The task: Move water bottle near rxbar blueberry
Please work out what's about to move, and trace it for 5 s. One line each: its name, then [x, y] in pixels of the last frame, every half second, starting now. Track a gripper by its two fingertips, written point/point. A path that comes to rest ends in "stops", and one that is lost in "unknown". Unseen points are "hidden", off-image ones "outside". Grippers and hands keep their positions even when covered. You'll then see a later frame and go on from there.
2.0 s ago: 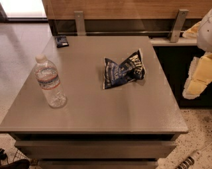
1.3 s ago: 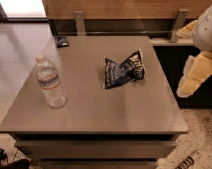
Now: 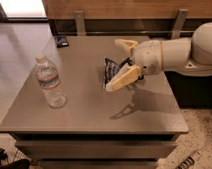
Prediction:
clear plastic water bottle: [50, 83] [50, 83] [50, 83] [50, 83] [50, 83] [50, 83] [50, 83] [47, 84] [45, 84] [44, 83] [51, 70]
robot gripper: [116, 42]/[108, 88] [105, 43]/[98, 88] [93, 50]/[86, 92] [80, 55]/[75, 96] [67, 57]/[64, 98] [59, 59]/[55, 100] [50, 61]/[44, 100] [40, 67]/[34, 91] [38, 69]/[32, 88] [38, 67]/[32, 87] [46, 56]/[39, 74]

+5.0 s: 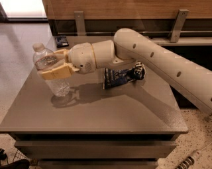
clear plastic water bottle: [51, 70] [67, 49] [74, 37] [78, 30] [81, 24] [77, 25] [77, 24] [78, 25] [77, 26] [76, 27] [75, 28]
robot gripper: [46, 56]/[39, 74] [61, 36]/[56, 49] [69, 26]/[64, 36] [73, 21]/[68, 28] [78, 15]/[73, 20] [74, 16]/[67, 21] [76, 16]/[68, 20] [77, 17]/[69, 21] [76, 18]/[68, 23] [75, 19]/[67, 24] [76, 20]/[66, 25]

